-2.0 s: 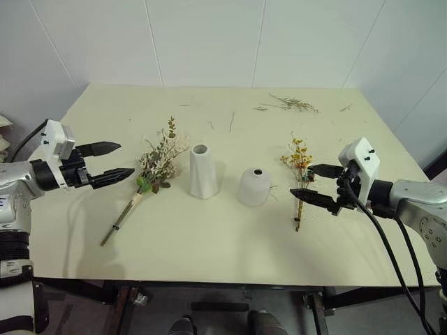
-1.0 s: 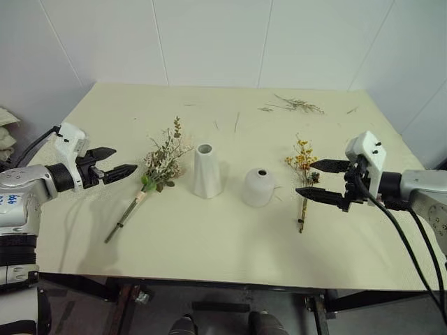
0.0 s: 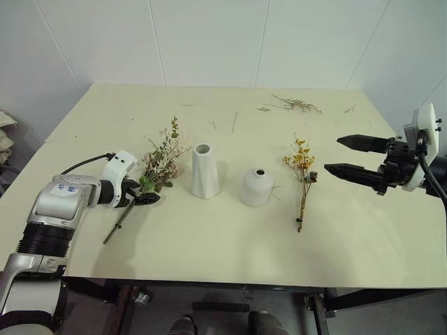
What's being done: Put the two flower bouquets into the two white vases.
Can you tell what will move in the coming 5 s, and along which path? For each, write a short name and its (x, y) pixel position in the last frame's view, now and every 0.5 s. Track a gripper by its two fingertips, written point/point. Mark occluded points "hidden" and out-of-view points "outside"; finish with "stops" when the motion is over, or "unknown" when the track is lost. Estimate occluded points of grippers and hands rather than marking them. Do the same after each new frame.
large pink and white bouquet: (153, 173) (155, 170) (143, 70) (152, 30) (162, 25) (171, 34) (178, 39) (184, 43) (193, 52) (197, 64) (200, 82)
left gripper: (142, 185)/(161, 198) (148, 187)/(151, 190) (147, 103)/(150, 106) (165, 42)/(168, 44) (180, 31)/(183, 32) (189, 48)/(193, 50) (196, 58)/(200, 60) (202, 66)/(206, 68) (209, 87)/(212, 90) (212, 102)/(215, 105) (211, 118)/(217, 124)
right gripper: (337, 140)/(324, 166) (344, 142)/(331, 168) (345, 138)/(330, 168) (342, 140)/(326, 171) (343, 140)/(325, 172) (343, 141)/(325, 173) (343, 142)/(324, 173) (342, 144)/(323, 174) stops

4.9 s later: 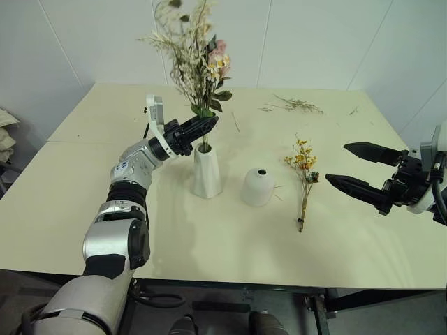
large pink and white bouquet: (199, 77) (202, 98) (217, 97) (214, 97) stops
small yellow bouquet: (301, 175) (301, 175) (301, 175) (299, 174) (299, 174) (299, 174) (297, 174) (315, 143) (334, 112) (317, 69) (274, 73)
left gripper: (214, 115)/(219, 118) (200, 129)/(211, 147) (167, 128)/(175, 156) (136, 128)/(139, 158) (145, 160)/(140, 199) (142, 162)/(143, 197) (146, 166)/(147, 201) (160, 173)/(164, 207) (174, 181)/(180, 212) (163, 180)/(170, 212) (157, 180)/(162, 213)
right gripper: (344, 146)/(325, 176) (344, 146)/(325, 176) (343, 161)/(325, 186) (324, 187)/(302, 200) (312, 188)/(293, 197) (304, 190)/(292, 198) (291, 195)/(289, 198) (313, 167)/(311, 170) (334, 139)/(333, 143) (311, 103)/(307, 106) (273, 116)/(269, 119)

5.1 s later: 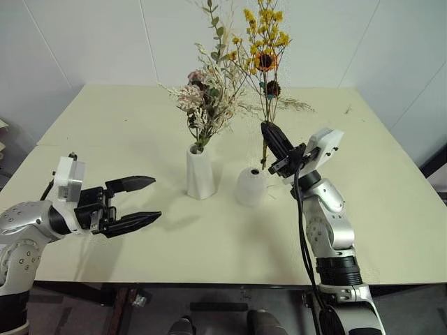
small yellow bouquet: (265, 76) (251, 78) (256, 82) (255, 81) (252, 77) (255, 84) (257, 94) (258, 110) (256, 120) stops
left gripper: (156, 180)/(161, 213) (152, 181)/(159, 214) (153, 179)/(160, 212) (155, 179)/(161, 212) (158, 179)/(163, 213) (157, 179)/(163, 212) (156, 179)/(163, 211) (157, 179)/(163, 211) (158, 177)/(164, 209) (161, 176)/(167, 208) (164, 175)/(169, 207)
right gripper: (265, 121)/(261, 124) (252, 124)/(248, 126) (256, 125)/(251, 128) (255, 125)/(250, 127) (253, 123)/(248, 126) (254, 127)/(249, 130) (256, 133)/(251, 136) (255, 144)/(250, 147) (252, 154)/(248, 156) (264, 155)/(251, 166) (276, 157)/(254, 177)

